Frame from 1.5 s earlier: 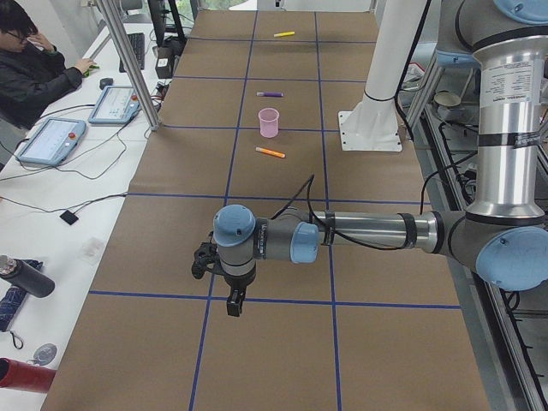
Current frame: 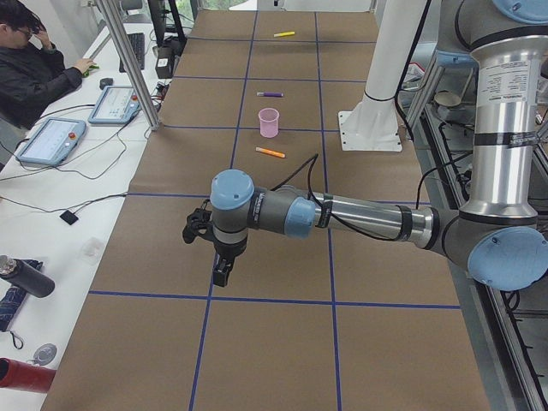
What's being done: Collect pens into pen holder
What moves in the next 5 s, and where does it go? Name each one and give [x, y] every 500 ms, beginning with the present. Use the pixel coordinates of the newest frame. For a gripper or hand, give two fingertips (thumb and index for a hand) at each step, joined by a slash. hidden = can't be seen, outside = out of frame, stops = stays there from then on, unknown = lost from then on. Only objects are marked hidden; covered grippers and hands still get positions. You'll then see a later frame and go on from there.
robot's left gripper: [222, 273]/[233, 245] [242, 229]/[242, 203] [267, 212]/[263, 192] [270, 224]/[266, 204] [275, 230]/[271, 210] [277, 230]/[274, 215] [277, 231]/[275, 220] stops

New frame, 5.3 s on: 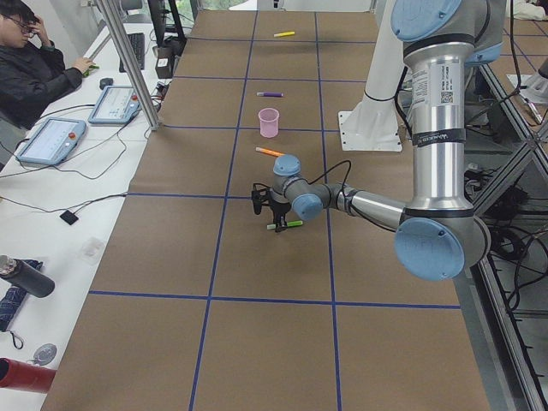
green pen: [284, 225] [284, 223] [284, 220] [265, 187] [246, 155] [236, 135] [233, 127] [230, 120] [234, 118] [239, 113] [242, 103]
robot's left gripper: [278, 232]/[276, 223] [278, 230]/[277, 224] [278, 225]/[277, 222] [271, 204]/[271, 200] [243, 168]/[242, 164] [223, 135]/[222, 131] [216, 126]/[216, 122] [220, 122]/[220, 118] [224, 119]/[224, 116] [234, 112]/[234, 109] [236, 98]/[237, 95]
robot's right gripper: [276, 10]/[278, 4] [276, 10]/[277, 4] [276, 10]/[277, 4] [273, 11]/[275, 5] [273, 16]/[275, 10] [272, 25]/[273, 18] [273, 31]/[271, 23] [276, 35]/[274, 28] [280, 38]/[278, 30] stops

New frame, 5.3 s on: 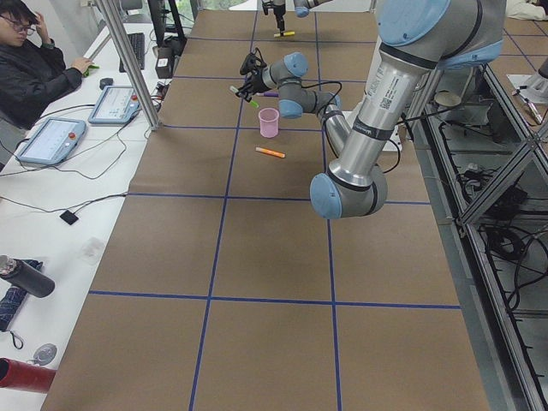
green pen: [244, 97] [244, 98] [244, 99] [244, 99] [244, 99] [245, 99] [249, 99] [253, 99] [256, 100] [259, 105] [263, 112]
yellow pen: [284, 34] [284, 34] [284, 34] [284, 34] [284, 34] [283, 34] [276, 32] [269, 29] [262, 27] [259, 23] [256, 22]
robot's left gripper: [237, 96]/[239, 93] [237, 99]/[239, 96] [237, 99]/[239, 96] [237, 99]/[239, 96] [237, 98]/[239, 95] [237, 98]/[239, 95] [237, 98]/[239, 95] [243, 98]/[244, 95] [249, 98]/[251, 95] [253, 104]/[254, 101] [257, 107]/[258, 104]
robot's right gripper: [283, 38]/[280, 31] [283, 38]/[280, 32] [283, 39]/[281, 33] [282, 38]/[281, 35] [283, 38]/[282, 35] [283, 38]/[282, 36] [280, 38]/[280, 36] [271, 34]/[270, 33] [260, 30]/[260, 29] [257, 26]/[256, 25] [255, 24]/[255, 23]

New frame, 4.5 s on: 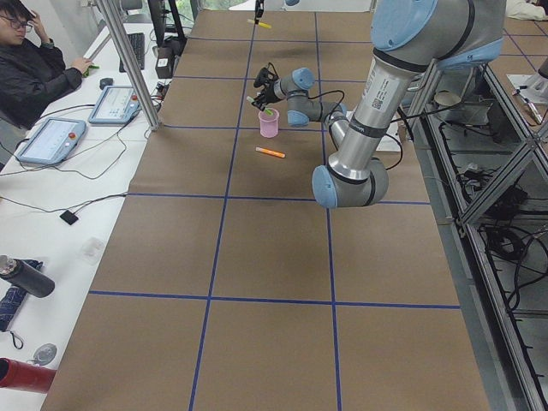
green pen: [259, 105] [263, 112] [266, 120] [268, 123] [268, 123] hidden hidden hidden hidden hidden hidden
yellow pen: [259, 23] [256, 22] [253, 20] [249, 18] [244, 15] [239, 22] [236, 31] [233, 40] [235, 47] stops
hand on the left: [30, 25]/[28, 16] [29, 24]/[28, 16] [29, 24]/[27, 16] [27, 26]/[24, 18] [23, 31]/[18, 22] stops
robot's left gripper: [253, 104]/[254, 101] [257, 107]/[258, 104] [256, 106]/[261, 97] [253, 106]/[260, 94] [243, 118]/[252, 104] [241, 132]/[250, 119] [246, 142]/[255, 130] [254, 152]/[263, 141] [259, 154]/[268, 144] [261, 154]/[267, 147] [262, 155]/[267, 149]
robot's right gripper: [257, 26]/[256, 25] [255, 24]/[255, 23] [251, 22]/[250, 21] [245, 19]/[244, 18] [241, 17]/[240, 16] [233, 15]/[232, 14] [231, 28]/[230, 27] [231, 41]/[229, 40] [233, 49]/[232, 48] stops

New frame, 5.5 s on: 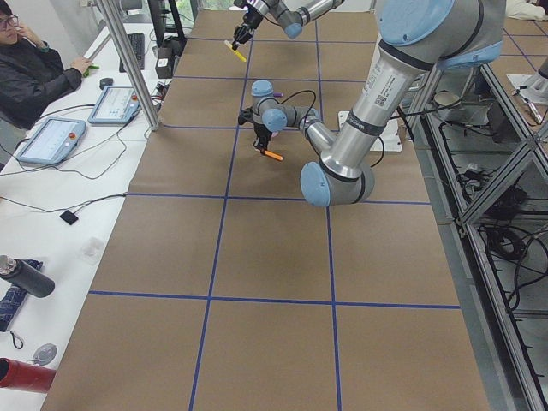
orange pen: [269, 153] [261, 142] [254, 132] [246, 121] [235, 116] [229, 113] [224, 108] [219, 100] [217, 91] [229, 87] [242, 92]
yellow pen: [235, 51] [235, 53] [234, 55] [233, 56] hidden [256, 99] [262, 109] [268, 121] stops
robot's left gripper: [264, 154]/[265, 151] [262, 148]/[264, 145] [248, 128]/[250, 126] [231, 116]/[233, 113] [223, 114]/[225, 111] [220, 111]/[222, 108] [217, 107]/[219, 105] [211, 99]/[213, 96] [206, 87]/[209, 84] [221, 85]/[223, 82] [238, 94]/[240, 91]
robot's right gripper: [233, 51]/[231, 50] [232, 50]/[231, 49] [230, 51]/[229, 50] [233, 63]/[232, 62] [243, 82]/[241, 81] [251, 97]/[250, 95] [257, 106]/[255, 104] [263, 107]/[256, 100] [262, 93]/[258, 84] [262, 87]/[264, 76] [263, 88]/[267, 78]

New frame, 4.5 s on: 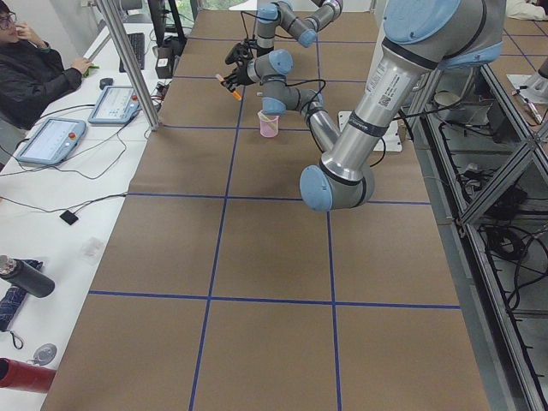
orange pen: [229, 87] [242, 92] [254, 97] [262, 102] [264, 108] [266, 116] [268, 122] stops
robot's left gripper: [221, 85]/[223, 82] [238, 94]/[240, 91] [249, 96]/[251, 93] [257, 100]/[259, 97] [258, 102]/[259, 99] [256, 106]/[263, 94] [255, 106]/[265, 92] [257, 103]/[268, 88] [252, 102]/[262, 87] [245, 105]/[256, 90] [245, 105]/[254, 91]
robot's right gripper: [262, 87]/[264, 76] [263, 88]/[267, 78] [263, 88]/[267, 78] [263, 89]/[268, 79] [263, 92]/[268, 81] [264, 95]/[268, 84] [261, 99]/[265, 88] [262, 99]/[266, 90] [264, 99]/[266, 91] stops

